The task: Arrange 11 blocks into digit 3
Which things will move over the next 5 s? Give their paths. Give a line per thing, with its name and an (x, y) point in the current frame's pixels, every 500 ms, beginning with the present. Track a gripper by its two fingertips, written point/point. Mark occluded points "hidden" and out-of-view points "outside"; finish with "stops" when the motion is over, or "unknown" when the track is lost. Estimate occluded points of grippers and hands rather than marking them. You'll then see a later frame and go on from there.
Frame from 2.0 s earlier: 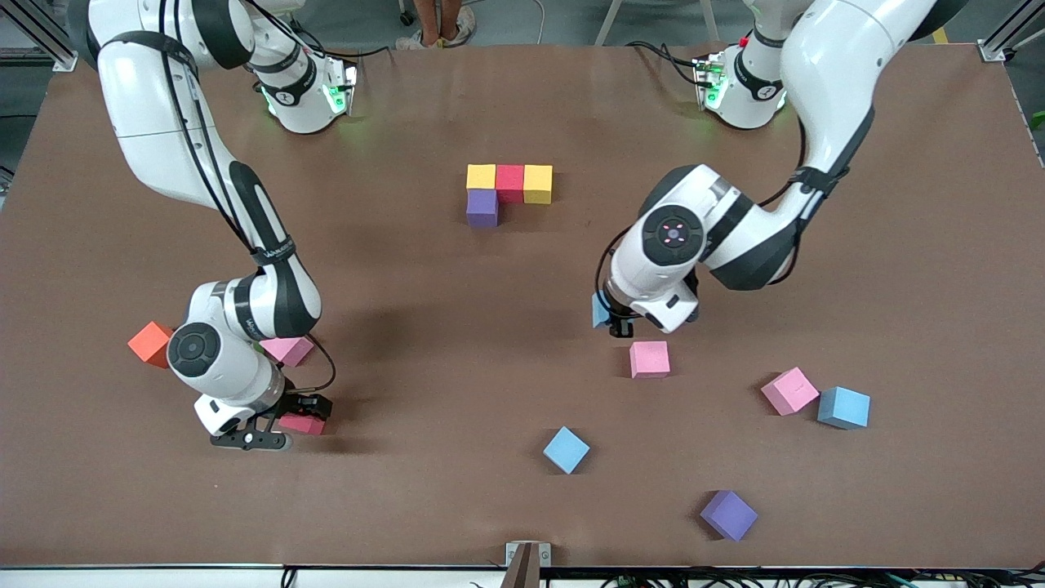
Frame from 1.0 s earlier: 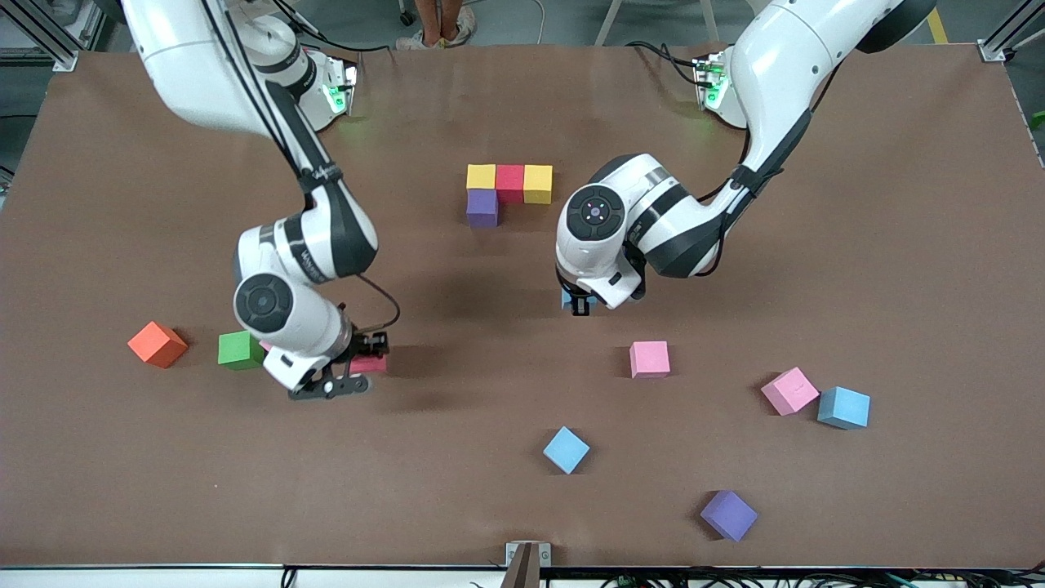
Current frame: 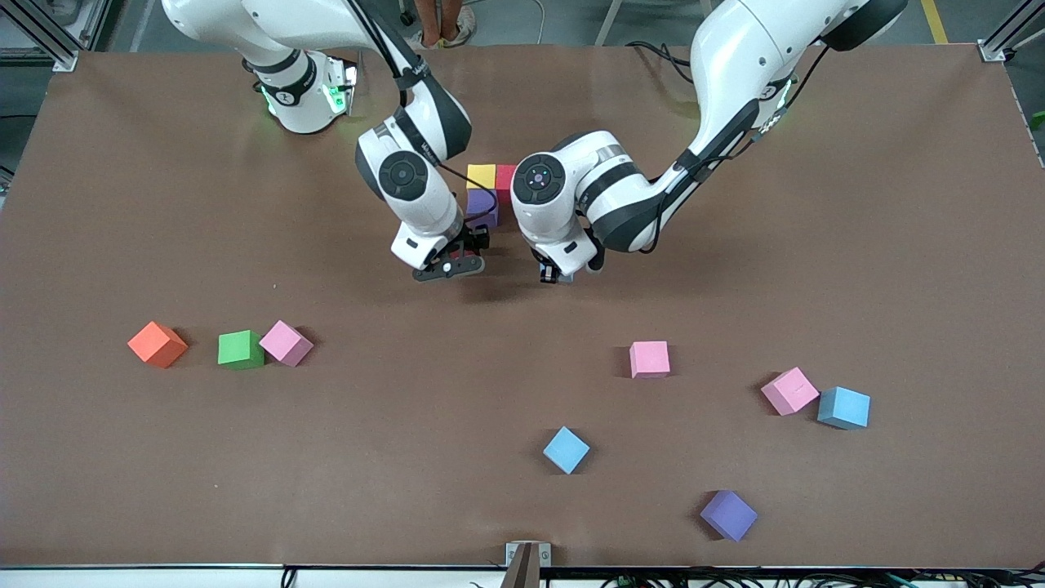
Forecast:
red block: (467, 255) (474, 250) (480, 245) (482, 243) stops
robot's right gripper: (459, 257)/(471, 255) (466, 249)/(478, 247) (474, 242)/(487, 240) (473, 243)/(485, 241) (475, 240)/(487, 238) (475, 240)/(487, 238) (475, 240)/(487, 238) (475, 239)/(487, 237) (460, 235)/(492, 231) (465, 237)/(506, 234) (401, 271)/(445, 280)

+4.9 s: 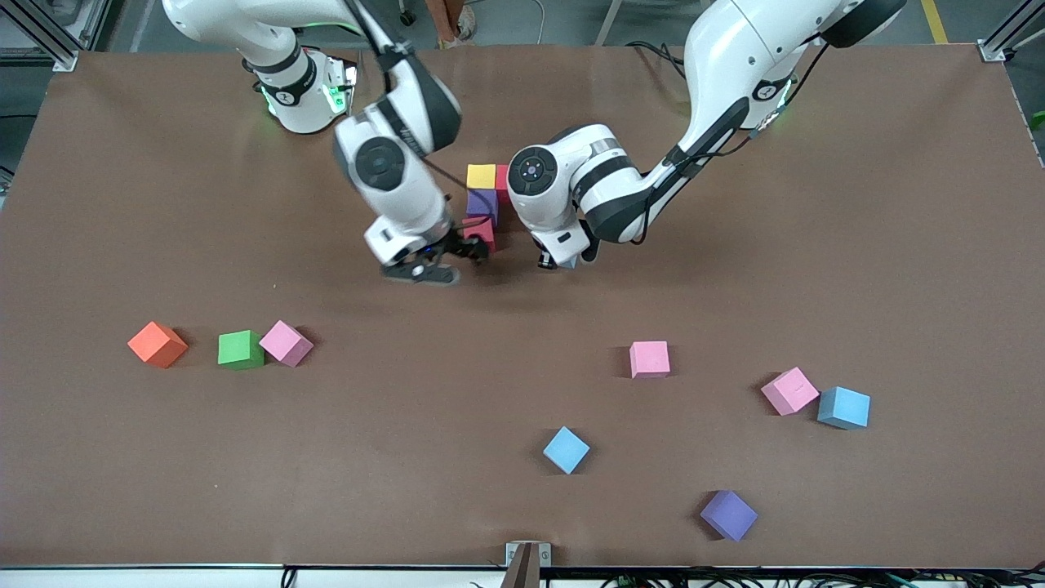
light blue block: (558, 253) (541, 248) (525, 244) (514, 238) stops
pink block: (286, 343) (286, 343) (286, 343) (286, 343) (286, 343) (286, 343) (286, 343) (286, 343) (294, 346) (338, 349) (398, 348)
robot's left gripper: (556, 259)/(561, 237) (546, 259)/(548, 237) (523, 254)/(522, 232) (510, 245)/(511, 224) (509, 241)/(510, 220) (507, 244)/(508, 224) (506, 242)/(507, 222) (505, 247)/(507, 217) (506, 250)/(508, 212) (512, 244)/(523, 206) (544, 279)/(566, 242)
robot's right gripper: (434, 257)/(477, 261) (295, 316)/(336, 332) (243, 329)/(280, 349) (258, 339)/(294, 358) (260, 338)/(297, 357) (263, 335)/(299, 353) (264, 335)/(300, 353) (265, 336)/(298, 352) (277, 341)/(294, 349) (326, 358)/(345, 361) (385, 346)/(405, 345)

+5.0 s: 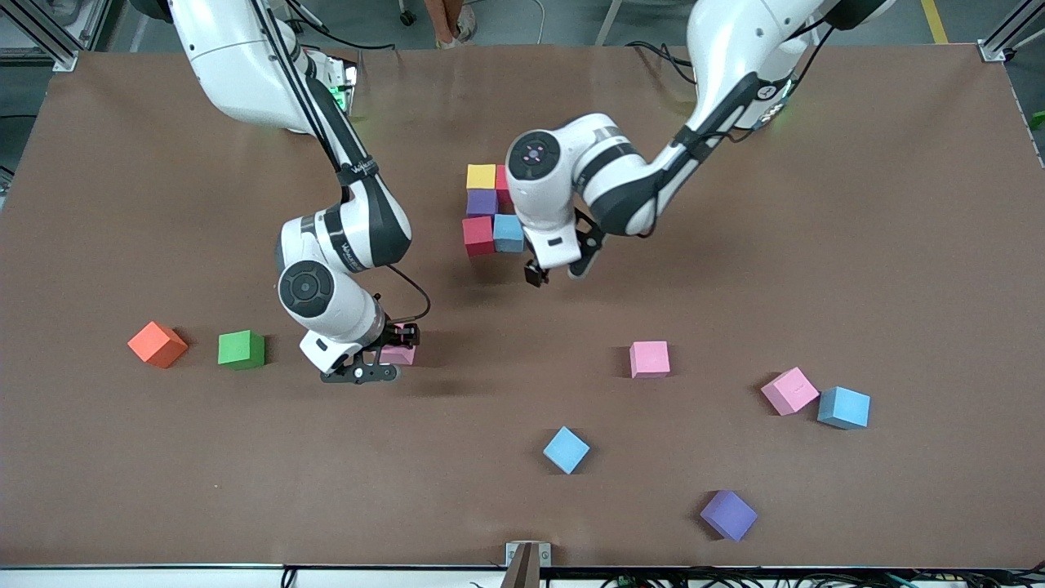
pink block: (398, 348) (437, 326) (475, 293) (477, 284) (478, 275) stops
pink block: (650, 359) (650, 359) (650, 359) (650, 359) (650, 359) (650, 360) (651, 361) (654, 364) (643, 350) (622, 314) (605, 279)
robot's left gripper: (544, 280)/(566, 243) (606, 322)/(641, 291) (646, 357)/(690, 342) (630, 371)/(674, 360) (627, 369)/(670, 360) (628, 365)/(671, 357) (635, 365)/(663, 359) (642, 372)/(666, 365) (636, 355)/(657, 339) (621, 314)/(633, 291) (602, 277)/(606, 252)
robot's right gripper: (385, 346)/(405, 345) (426, 325)/(445, 321) (462, 294)/(481, 291) (463, 285)/(482, 282) (466, 272)/(485, 270) (465, 271)/(485, 269) (466, 270)/(486, 268) (467, 268)/(487, 266) (460, 268)/(492, 264) (456, 274)/(497, 269) (387, 301)/(434, 308)

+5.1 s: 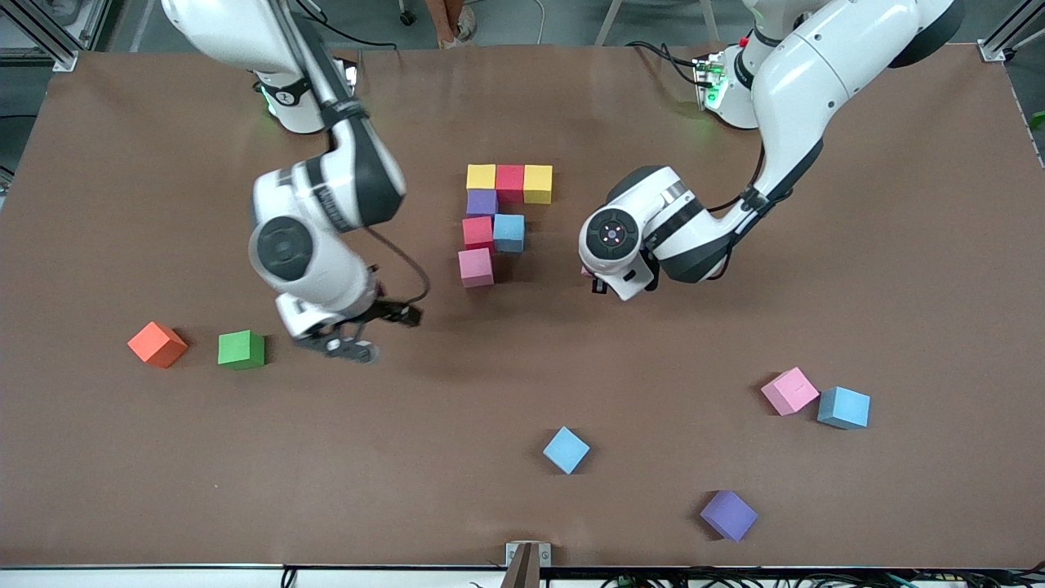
pink block: (603, 274) (582, 251) (566, 240) (553, 233) (545, 231) (541, 232) stops
green block: (240, 350) (240, 350) (240, 350) (240, 350) (240, 350) (240, 350) (240, 350) (241, 351) (242, 351) (246, 357) (282, 367)
robot's left gripper: (600, 274)/(602, 249) (583, 251)/(578, 228) (567, 247)/(564, 224) (554, 240)/(552, 217) (547, 238)/(545, 215) (543, 242)/(542, 220) (538, 239)/(536, 217) (539, 243)/(538, 221) (538, 243)/(536, 221) (537, 245)/(535, 216) (528, 238)/(527, 200)
robot's right gripper: (367, 309)/(414, 319) (290, 337)/(334, 350) (268, 340)/(312, 354) (229, 352)/(277, 352) (202, 363)/(248, 354) (204, 362)/(248, 351) (210, 360)/(253, 348) (213, 357)/(256, 346) (221, 357)/(256, 348) (238, 360)/(254, 356) (273, 370)/(290, 368)

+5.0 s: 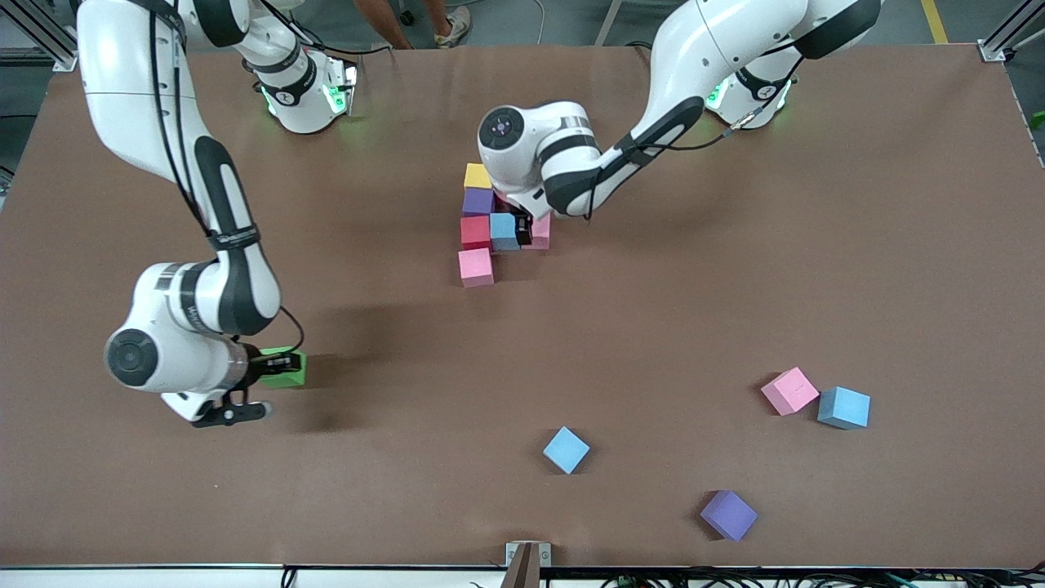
green block: (282, 367) (356, 357) (410, 338) (465, 316) (478, 304) (476, 302) (475, 300) (473, 298) stops
pink block: (790, 390) (790, 390) (790, 390) (790, 390) (790, 390) (790, 391) (791, 392) (792, 394) (770, 390) (709, 376) (643, 357)
robot's left gripper: (527, 238)/(527, 200) (531, 239)/(534, 199) (614, 302)/(622, 258) (716, 352)/(740, 312) (781, 379)/(813, 346) (788, 399)/(818, 370) (785, 403)/(815, 374) (780, 404)/(806, 379) (782, 405)/(797, 388) (712, 390)/(721, 367) (648, 370)/(651, 345)
robot's right gripper: (273, 370)/(291, 368) (348, 358)/(366, 356) (401, 339)/(417, 338) (459, 313)/(475, 312) (473, 304)/(488, 303) (470, 302)/(484, 302) (467, 301)/(481, 300) stops

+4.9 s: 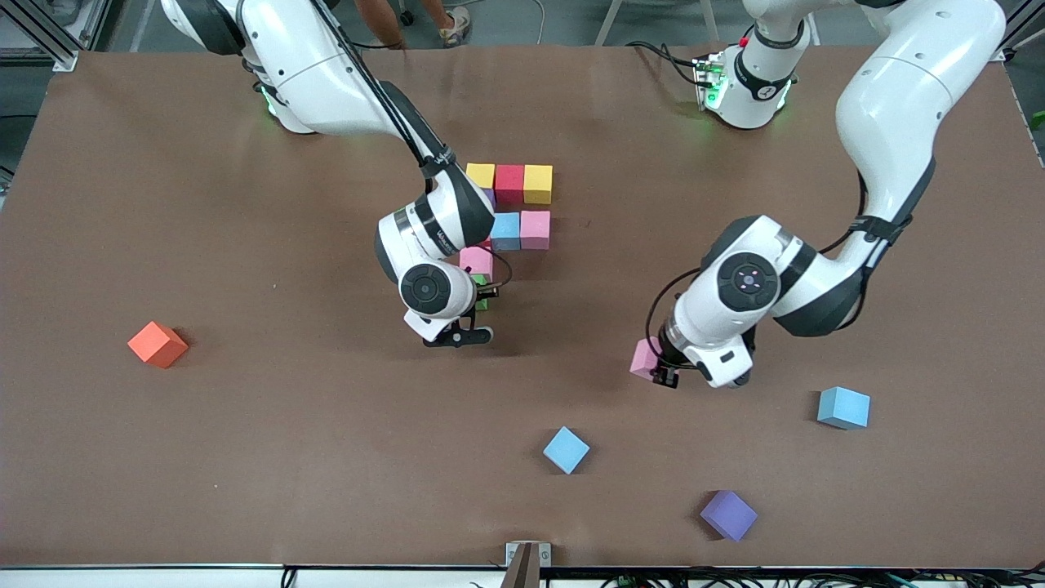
pink block: (650, 359) (602, 340) (576, 332) (543, 316) (520, 303) (513, 297) (506, 297) stops
robot's left gripper: (654, 373)/(658, 347) (606, 350)/(607, 325) (576, 341)/(574, 317) (545, 325)/(543, 302) (516, 310)/(516, 288) (512, 307)/(512, 286) (506, 306)/(506, 284) (504, 306)/(504, 285) (504, 309)/(504, 285) (503, 314)/(503, 276) (509, 306)/(517, 267)
robot's right gripper: (464, 294)/(478, 292) (450, 295)/(492, 291) (414, 308)/(460, 307) (263, 337)/(314, 345) (105, 309)/(163, 319) (74, 283)/(132, 293) (70, 281)/(127, 292) (39, 261)/(97, 273) (42, 250)/(100, 262) (38, 261)/(99, 272) (51, 269)/(113, 277)

